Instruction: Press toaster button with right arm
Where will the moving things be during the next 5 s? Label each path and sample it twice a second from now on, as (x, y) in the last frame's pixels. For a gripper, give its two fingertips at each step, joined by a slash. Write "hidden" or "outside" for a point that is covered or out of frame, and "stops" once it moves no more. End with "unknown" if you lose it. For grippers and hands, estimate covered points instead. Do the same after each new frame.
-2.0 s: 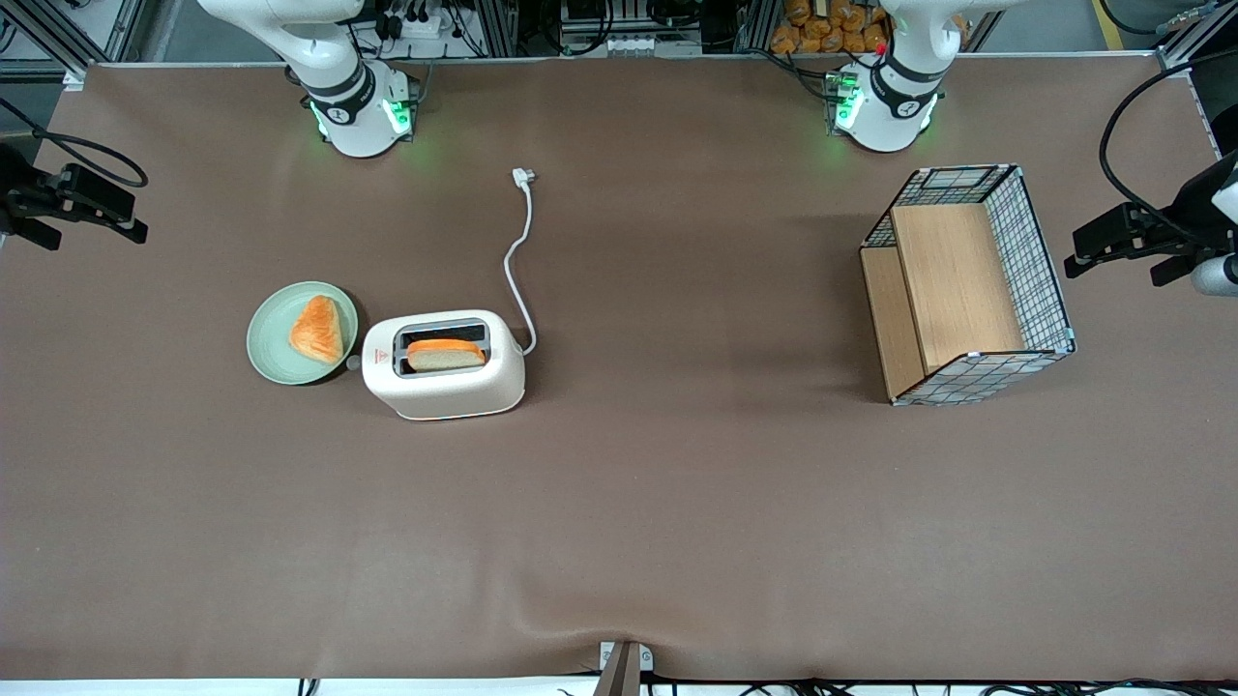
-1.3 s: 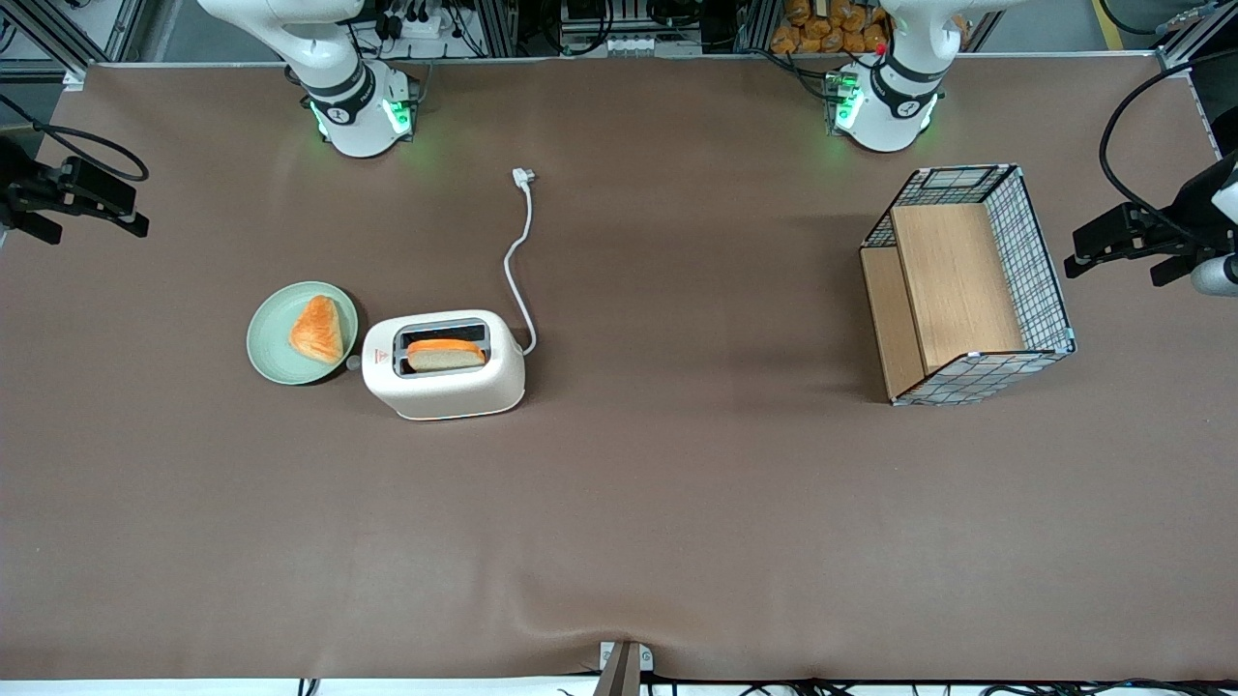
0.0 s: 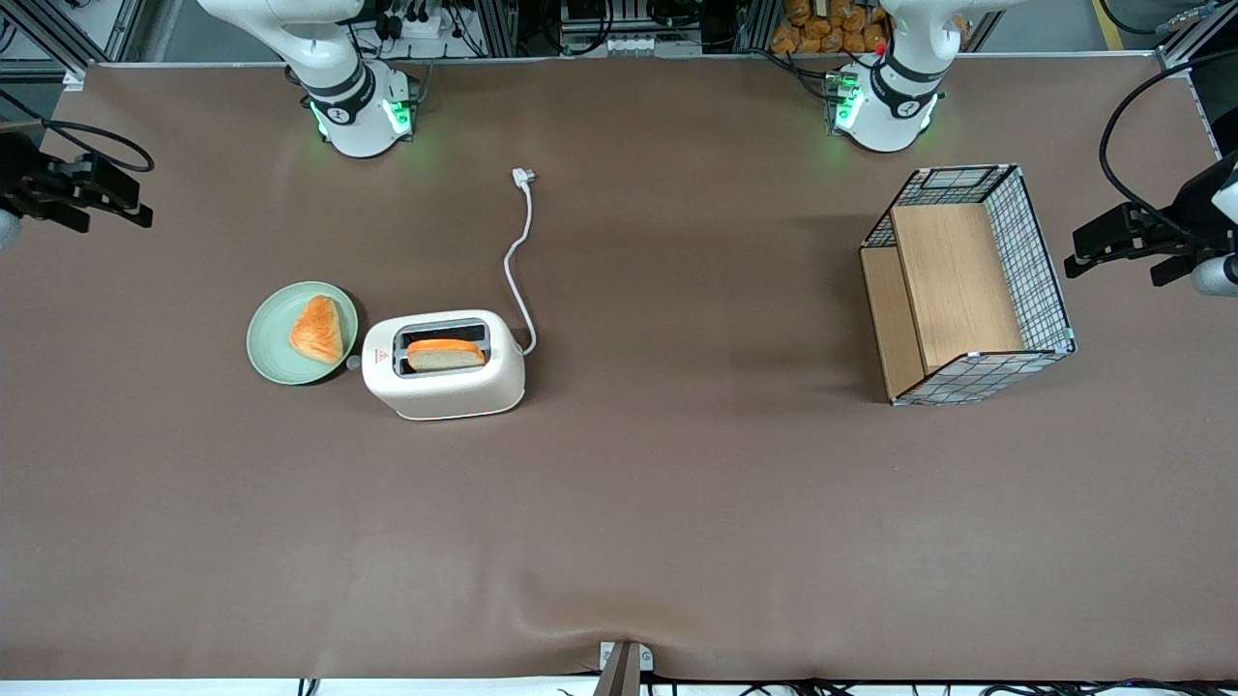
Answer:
gripper: (91, 223)/(149, 219) (132, 220)/(133, 219) (159, 226)/(160, 226) (204, 263)/(205, 263) (232, 285)/(232, 285) (247, 310)/(248, 310) (274, 326)/(274, 326) (283, 334)/(284, 334) (295, 344)/(295, 344) (314, 356)/(314, 356) (333, 364)/(334, 364)

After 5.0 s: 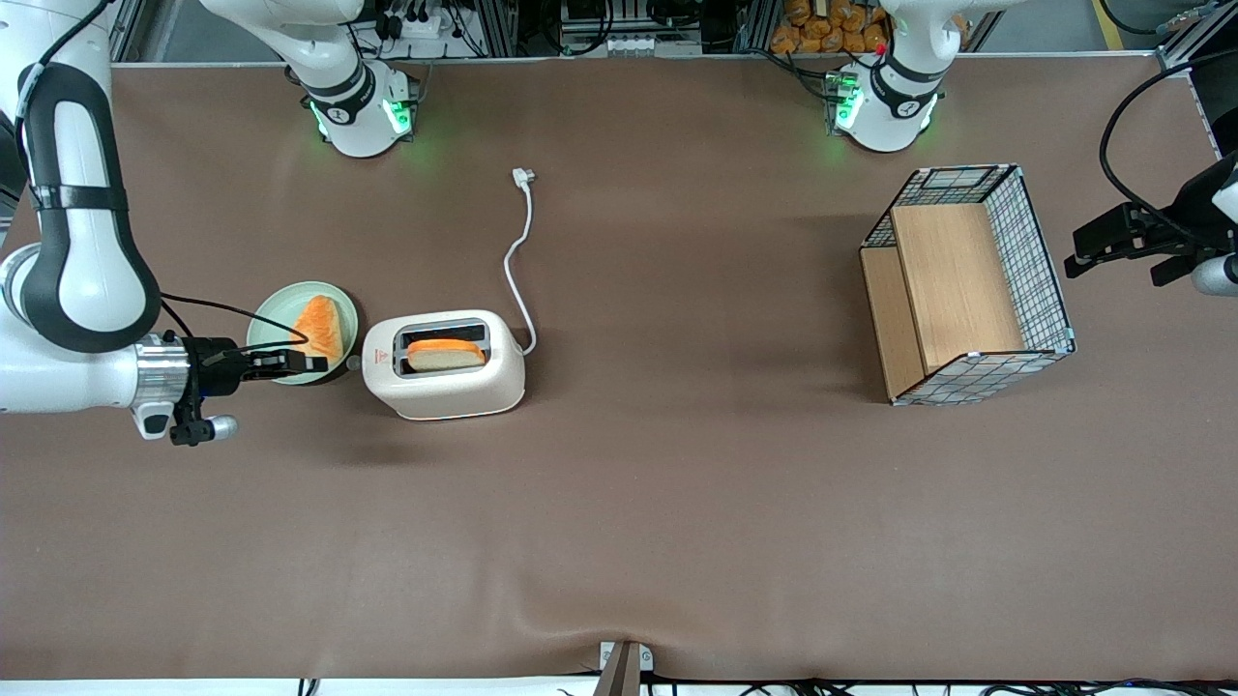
gripper: (333, 364)/(334, 364) (346, 363)/(346, 363) (352, 360)/(352, 360) (359, 359)/(359, 359) (366, 359)/(366, 359) (369, 361)/(369, 361) (371, 364)/(371, 364) stops

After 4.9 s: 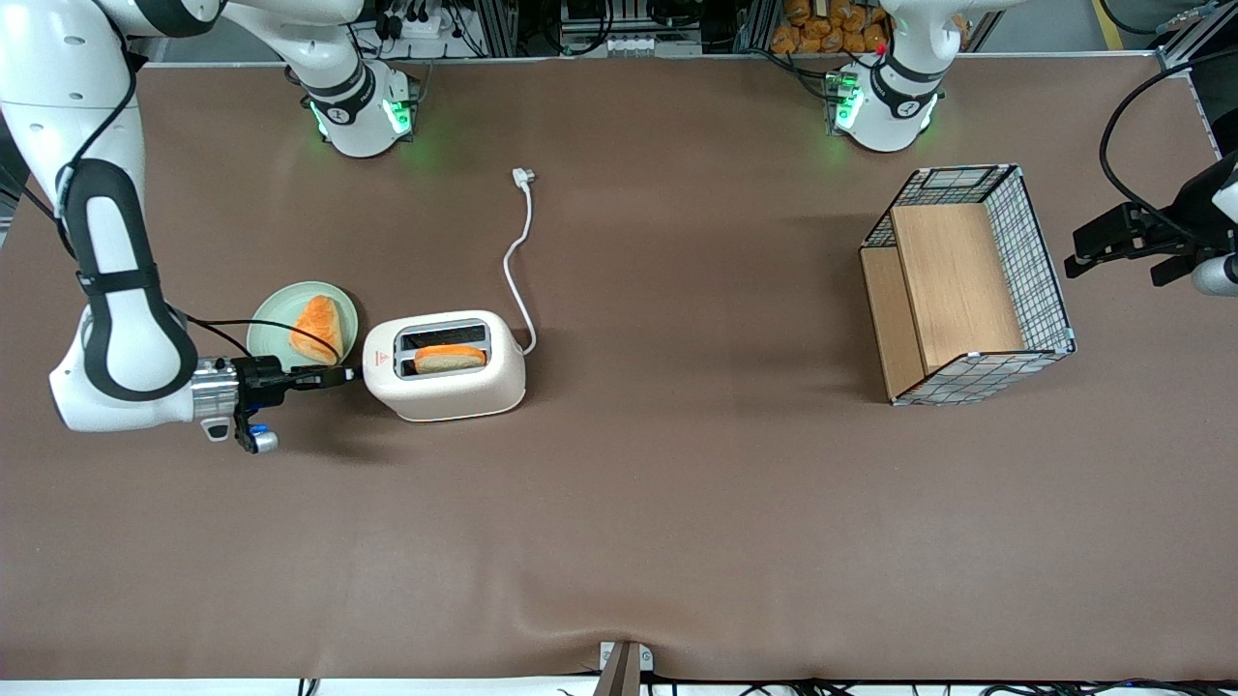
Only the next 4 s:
gripper: (374, 370)/(374, 370) (332, 361)/(334, 362) (243, 341)/(260, 344) (121, 278)/(192, 280) (71, 245)/(149, 248) (56, 233)/(134, 237) stops

